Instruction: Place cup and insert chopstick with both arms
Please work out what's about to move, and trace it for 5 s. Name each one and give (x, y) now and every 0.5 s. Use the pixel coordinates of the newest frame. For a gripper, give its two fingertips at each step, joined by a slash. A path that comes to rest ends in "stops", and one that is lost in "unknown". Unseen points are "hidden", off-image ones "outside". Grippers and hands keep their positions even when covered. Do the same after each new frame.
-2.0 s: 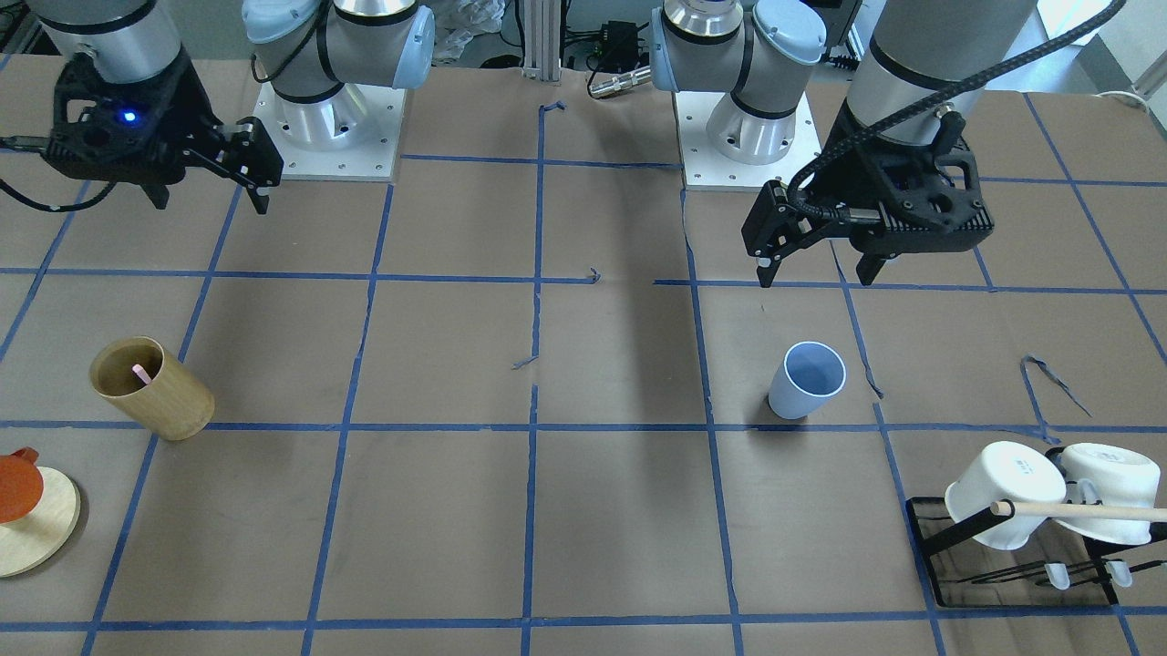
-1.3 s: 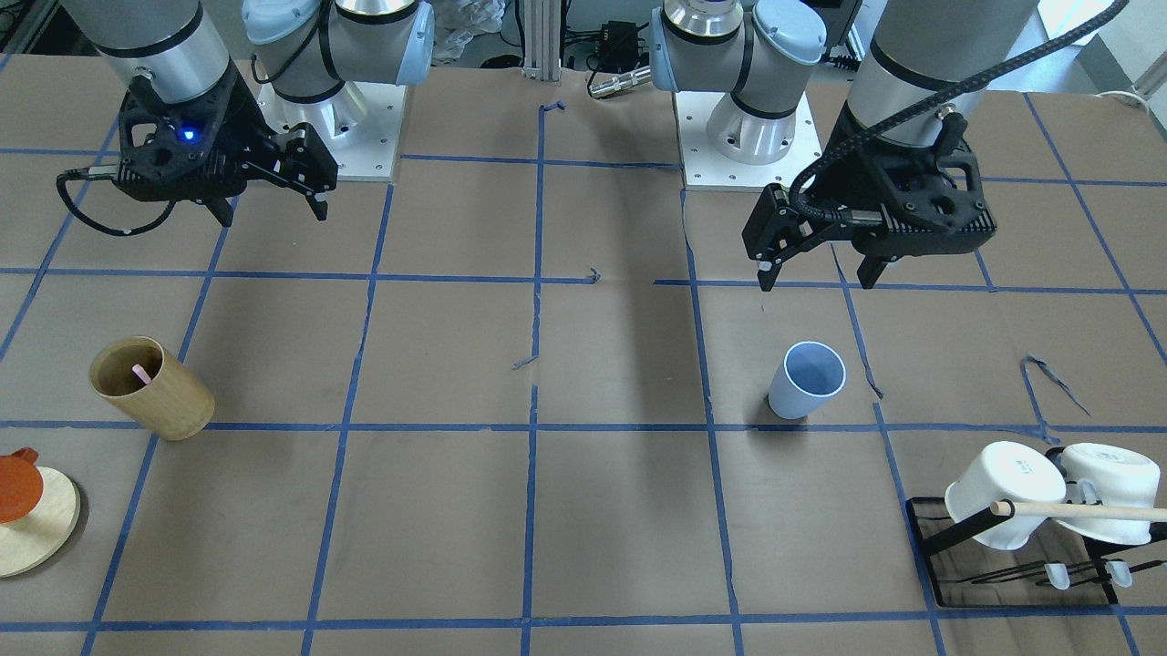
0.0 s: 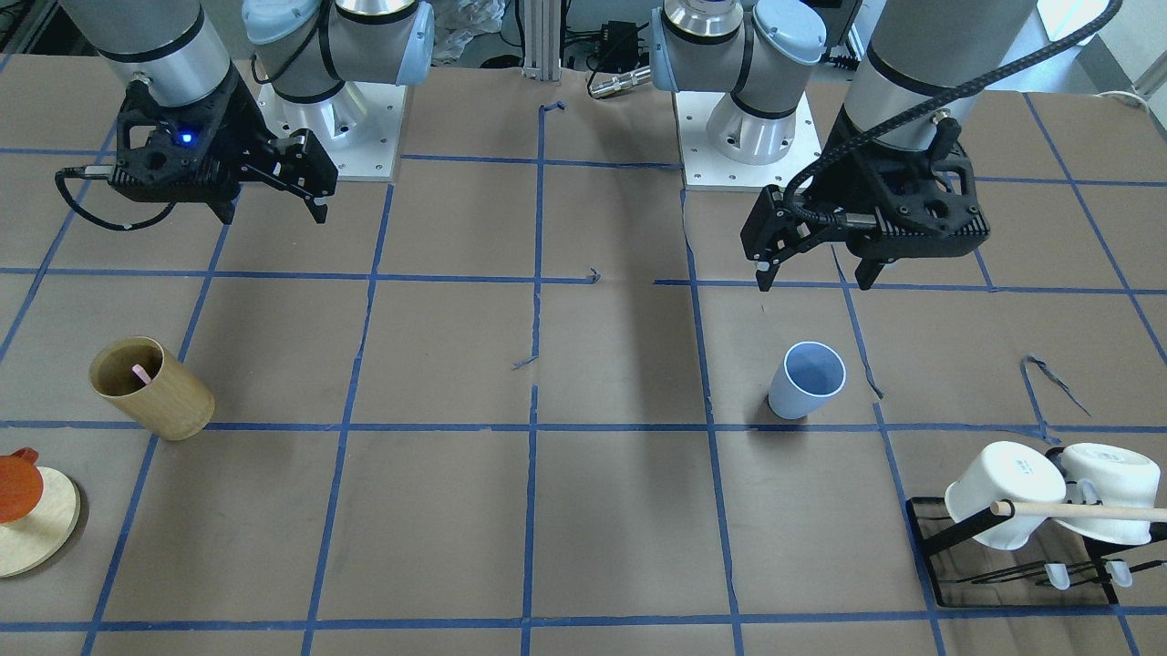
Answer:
light blue cup: (806, 381) (806, 381) (806, 381) (806, 381) (806, 381) (802, 381) (757, 380) (709, 378) (609, 369) (540, 363) (533, 366)
pink chopstick: (153, 388) (153, 388) (153, 388) (153, 388) (153, 388) (153, 387) (155, 374) (154, 361) (112, 333) (103, 318) (161, 332)
bamboo holder cup: (153, 390) (153, 390) (153, 390) (153, 390) (153, 390) (155, 389) (170, 380) (184, 372) stops
robot's left gripper: (856, 283)/(765, 285) (872, 289)/(782, 290) (922, 327)/(844, 323) (898, 341)/(831, 339) (882, 353)/(818, 352) (863, 366)/(818, 366) (825, 376)/(822, 376) (727, 370)/(723, 371) (603, 352)/(600, 353) (568, 348)/(565, 348) (566, 356)/(548, 359)
robot's right gripper: (322, 219)/(237, 220) (273, 257)/(181, 251) (233, 330)/(136, 324) (168, 364)/(81, 362) (162, 385)/(90, 383) (160, 391)/(115, 391) (134, 390)/(124, 390) (102, 370)/(91, 370) (58, 337)/(46, 337) (30, 319)/(16, 320) (90, 329)/(77, 330)

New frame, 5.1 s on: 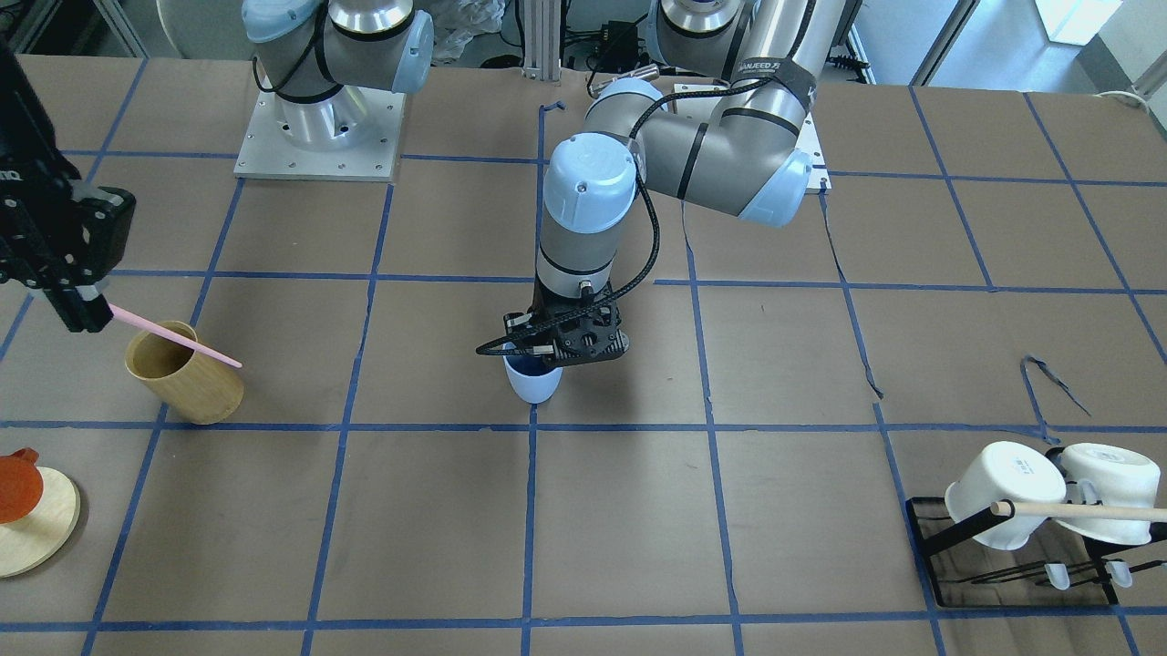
pink chopstick: (168, 333) (288, 333) (409, 333) (486, 333) (510, 326) (527, 317) (517, 372) (507, 365) (500, 354) stops
robot's left gripper: (567, 358)/(543, 361) (647, 361)/(574, 360) (829, 322)/(746, 319) (866, 274)/(778, 272) (863, 247)/(772, 245) (844, 245)/(756, 249) (847, 251)/(759, 256) stops
robot's right gripper: (105, 330)/(93, 331) (245, 329)/(232, 330) (370, 313)/(358, 314) (482, 313)/(471, 314) (515, 301)/(506, 301) (527, 293)/(517, 294) (549, 293)/(502, 294) (531, 293)/(435, 292) (373, 296)/(275, 279) (299, 281)/(205, 262) (294, 248)/(203, 231)

